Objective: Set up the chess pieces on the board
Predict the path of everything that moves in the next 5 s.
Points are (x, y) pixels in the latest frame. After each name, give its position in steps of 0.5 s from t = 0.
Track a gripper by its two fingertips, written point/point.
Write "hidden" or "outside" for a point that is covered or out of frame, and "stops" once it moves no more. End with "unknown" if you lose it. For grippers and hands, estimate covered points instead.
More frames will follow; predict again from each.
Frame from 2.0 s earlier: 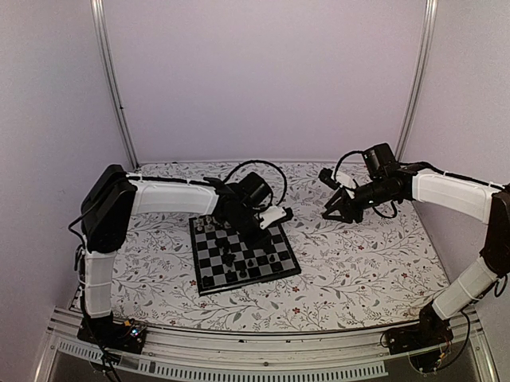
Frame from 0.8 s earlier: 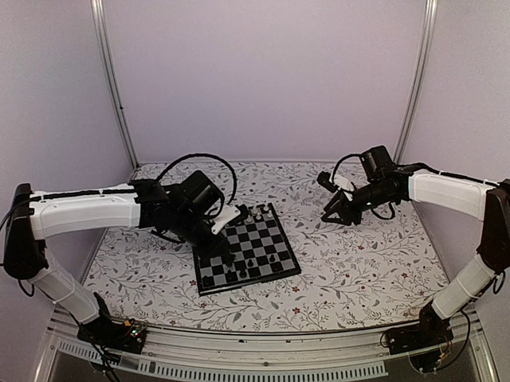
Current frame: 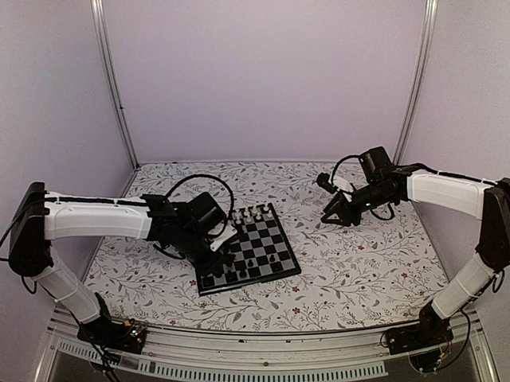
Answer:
black chess pawn: hidden hidden hidden hidden (225, 241) (225, 241) (222, 241) (209, 257) (205, 269) stops
robot's left gripper: (220, 270)/(221, 271) (221, 275)/(222, 276) (218, 272)/(223, 278) (223, 236)/(230, 242) (225, 233)/(233, 240) (226, 240)/(229, 243) (229, 234)/(231, 235) (202, 262)/(204, 263) (205, 266)/(207, 267) (204, 267)/(211, 271) (210, 242)/(217, 246)

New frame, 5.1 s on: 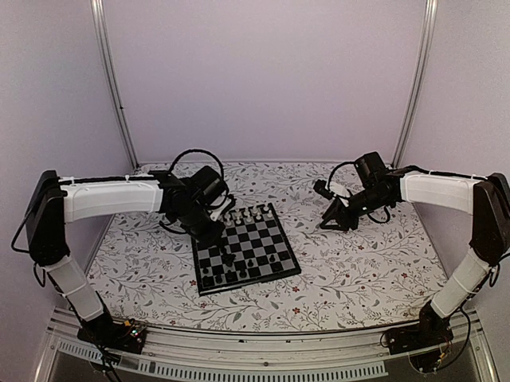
black chess rook: (223, 249) (223, 249) (223, 249) (223, 249) (223, 249) (223, 249) (225, 243) (253, 228) (284, 252) (287, 261) (286, 264)
robot's left gripper: (212, 238)/(218, 242) (218, 240)/(225, 244) (221, 241)/(227, 244) (221, 241)/(227, 245) (219, 238)/(227, 242) (220, 244)/(225, 248) (221, 241)/(224, 243) (254, 223)/(256, 225) (285, 249)/(287, 251) (289, 258)/(291, 260) (287, 260)/(290, 263)
robot's right gripper: (322, 226)/(324, 219) (322, 227)/(324, 219) (322, 227)/(324, 219) (322, 227)/(324, 219) (322, 228)/(324, 220) (322, 228)/(324, 220) (322, 228)/(324, 220) (323, 228)/(325, 220) (332, 221)/(336, 214) stops

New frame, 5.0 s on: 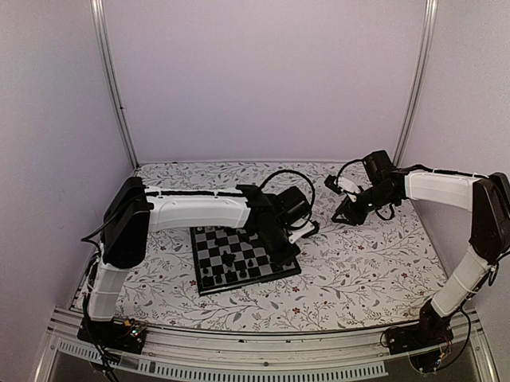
black chess bishop: (230, 232) (230, 232) (230, 232) (230, 232) (230, 232) (230, 232) (230, 232) (230, 232) (230, 231) (231, 225) (235, 220)
robot's left gripper: (287, 260)/(290, 263) (287, 260)/(290, 264) (261, 220)/(270, 229) (223, 217)/(231, 223) (222, 223)/(231, 228) (225, 226)/(231, 230) (225, 228)/(229, 230) (227, 230)/(230, 232) (227, 231)/(229, 233) (232, 226)/(234, 227) (239, 228)/(241, 229)
robot's right gripper: (334, 219)/(338, 212) (333, 220)/(337, 213) (332, 221)/(336, 214) (331, 221)/(335, 214) (331, 222)/(335, 215) (331, 223)/(335, 216) (331, 224)/(334, 218) (330, 225)/(334, 218) (324, 224)/(327, 217) (300, 211)/(300, 199) (268, 231)/(265, 216)

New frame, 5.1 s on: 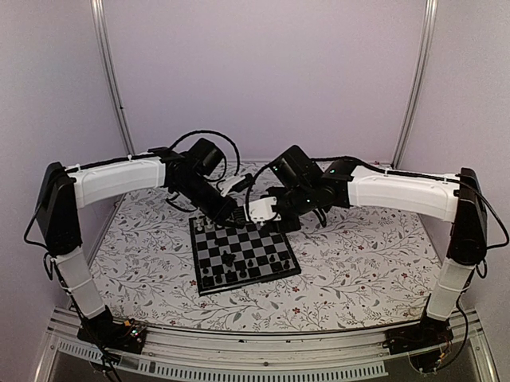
black chess bishop: (237, 219) hidden (229, 218) (240, 213) (254, 206) (257, 205) (259, 205) (258, 233) (261, 254) (264, 265) (265, 268)
robot's left gripper: (242, 226)/(244, 227) (245, 228)/(247, 229) (242, 226)/(246, 228) (234, 207)/(239, 216) (250, 196)/(255, 208) (255, 200)/(257, 204) (253, 200)/(254, 204) (255, 238)/(256, 240) (264, 255)/(265, 257) (266, 263)/(267, 265) (267, 266)/(268, 269)
robot's right gripper: (263, 229)/(260, 213) (252, 233)/(248, 217) (250, 228)/(249, 223) (253, 213)/(252, 208) (254, 212)/(252, 208) (255, 213)/(253, 209) (278, 229)/(274, 215) (319, 233)/(319, 220) stops

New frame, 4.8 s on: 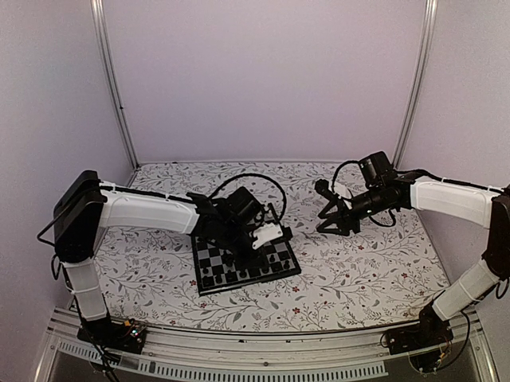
black chess pawn: (225, 255) (225, 255) (225, 255) (225, 255) (225, 255) (225, 255) (225, 255) (224, 254) (218, 256) (216, 260) (217, 264)
robot's left gripper: (267, 265)/(268, 267) (267, 265)/(268, 268) (266, 263)/(268, 268) (255, 229)/(259, 236) (225, 238)/(230, 244) (225, 248)/(229, 253) (224, 251)/(225, 252) (222, 249)/(224, 251) (216, 252)/(217, 253) (217, 263)/(218, 264) (219, 266)/(220, 267)

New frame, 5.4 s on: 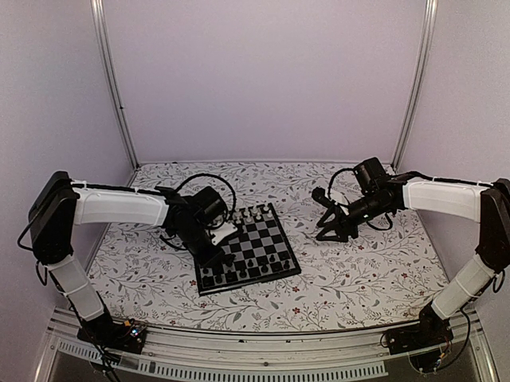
black chess piece: (229, 260) (229, 260) (229, 260) (229, 260) (229, 259) (230, 258) (230, 258) (233, 253) (237, 239) (241, 227) (242, 225)
robot's left gripper: (217, 266)/(219, 268) (224, 252)/(228, 256) (228, 259)/(233, 263) (228, 258)/(233, 263) (224, 252)/(231, 259) (222, 256)/(228, 261) (224, 259)/(229, 263) (227, 257)/(230, 261) (232, 237)/(235, 240) (237, 229)/(240, 231) (239, 229)/(242, 232)
robot's right gripper: (318, 238)/(319, 226) (318, 238)/(319, 226) (318, 238)/(319, 226) (318, 239)/(319, 226) (318, 239)/(319, 227) (318, 239)/(319, 227) (315, 235)/(316, 222) (298, 240)/(298, 228) (273, 213)/(274, 206) (250, 228)/(251, 221) (245, 224)/(247, 221)

